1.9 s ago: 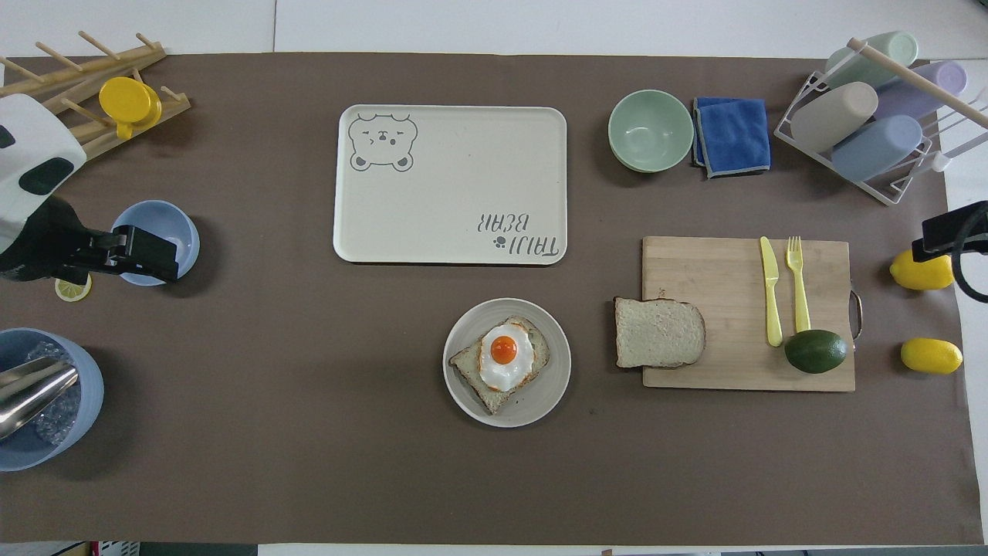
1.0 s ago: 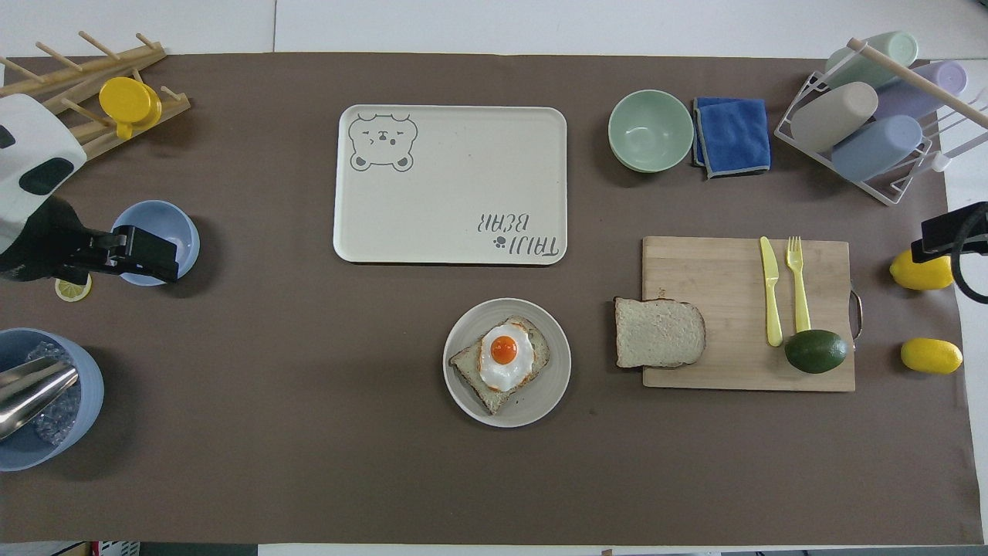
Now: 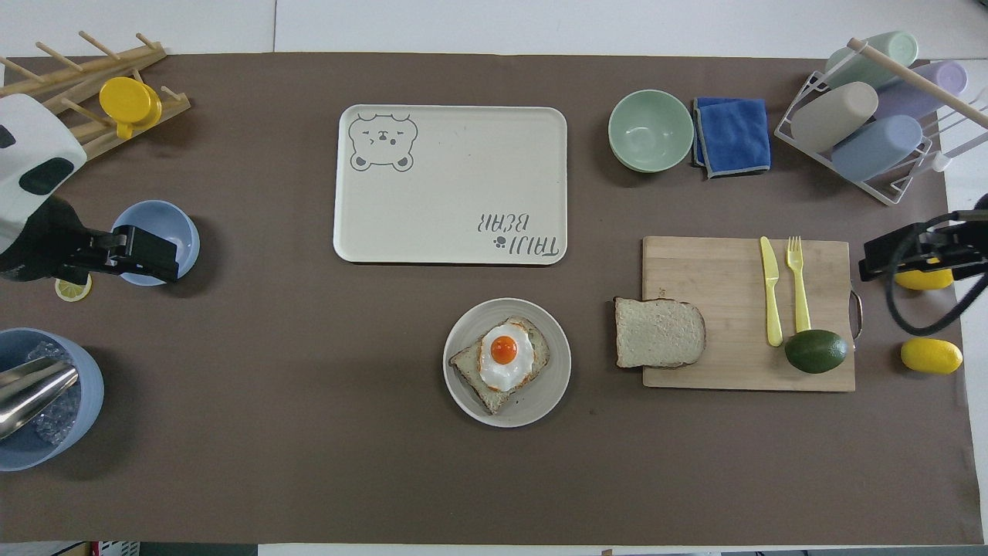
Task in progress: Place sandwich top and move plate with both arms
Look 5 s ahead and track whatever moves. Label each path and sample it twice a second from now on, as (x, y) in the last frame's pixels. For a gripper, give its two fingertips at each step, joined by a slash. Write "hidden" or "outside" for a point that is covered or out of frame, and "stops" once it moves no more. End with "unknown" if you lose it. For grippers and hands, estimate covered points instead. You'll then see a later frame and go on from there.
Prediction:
plain bread slice: (659, 332) (659, 332) (659, 332) (659, 332) (659, 332) (659, 332) (644, 327) (567, 322) (530, 332) (512, 341) (511, 343)
robot's right gripper: (958, 270)/(870, 271) (712, 268)/(642, 270) (651, 294)/(593, 296) (659, 321)/(603, 323) (658, 333)/(608, 336) (656, 342)/(615, 345) (636, 341)/(629, 342) (558, 339)/(553, 340) (517, 348)/(512, 349) (487, 360)/(482, 360) (493, 359)/(470, 360)

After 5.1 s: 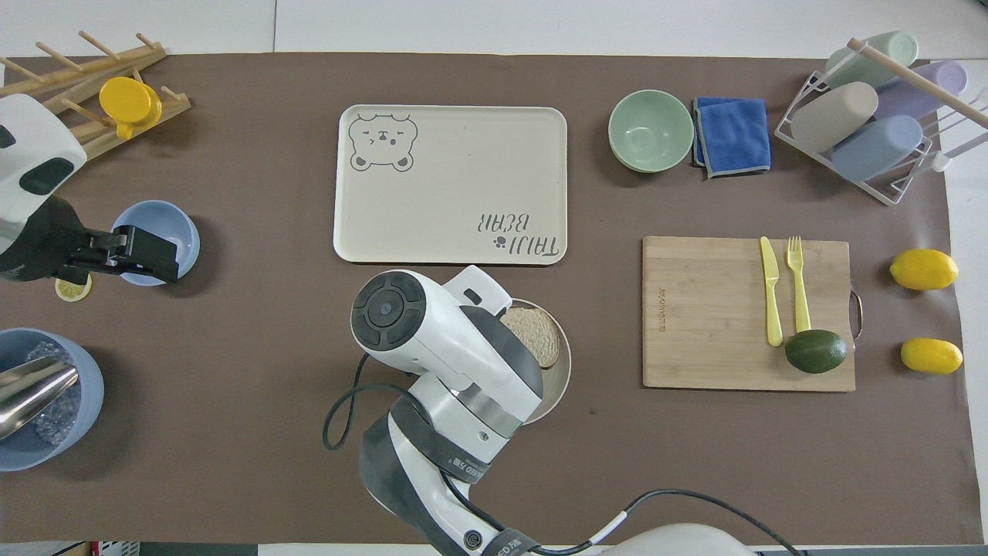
robot's left gripper: (167, 271)/(82, 274) (167, 271)/(82, 274) (174, 273)/(88, 276) (253, 284)/(175, 282) (372, 298)/(307, 296) (415, 303)/(357, 301) (437, 332)/(380, 327) (448, 345)/(394, 343) (453, 349)/(411, 355) (464, 352)/(429, 359) (457, 353)/(437, 357)
robot's right gripper: (494, 357)/(465, 359) (600, 302)/(529, 300) (816, 288)/(732, 279) (930, 283)/(843, 268) (957, 292)/(868, 280) (985, 284)/(895, 274) outside/(902, 279) outside/(932, 271) outside/(926, 259) outside/(922, 260) outside/(915, 260)

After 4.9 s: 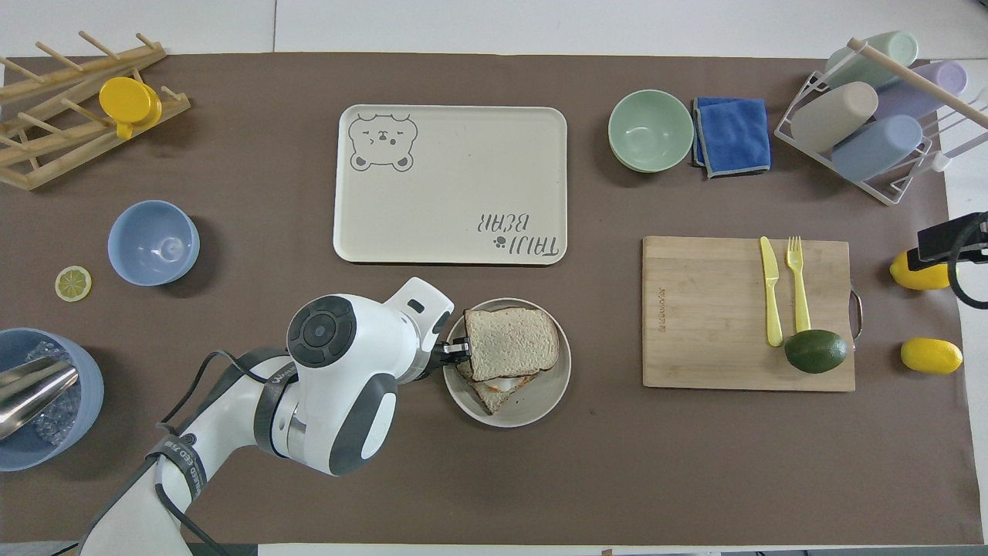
plain bread slice: (511, 343) (511, 343) (502, 318) (494, 309) (497, 281) (470, 209) (462, 148) (463, 150) (465, 158) stops
round white plate: (506, 363) (506, 363) (503, 345) (495, 339) (492, 315) (471, 247) (465, 184) (465, 184) (464, 192) stops
bread slice with fried egg: (500, 363) (500, 363) (495, 343) (487, 336) (485, 312) (462, 244) (455, 184) (455, 184) (455, 192) stops
robot's left gripper: (456, 353)/(437, 358) (451, 353)/(443, 355) (444, 350)/(441, 350) (433, 340)/(431, 340) (430, 317)/(427, 318) (403, 259)/(400, 260) (400, 194)/(398, 195) (400, 189)/(398, 190) (401, 198)/(399, 198) (410, 190)/(383, 198) (328, 169)/(272, 178)

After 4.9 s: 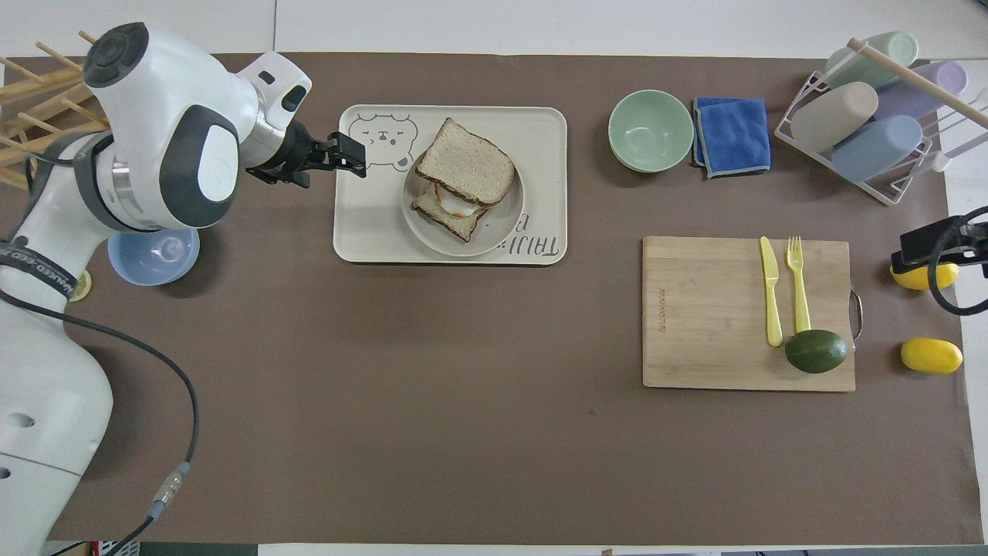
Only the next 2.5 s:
robot's left gripper: (360, 168)/(309, 179) (229, 187)/(155, 193) (123, 239)/(31, 250) (164, 276)/(77, 283) (150, 280)/(60, 288) (160, 277)/(72, 286)

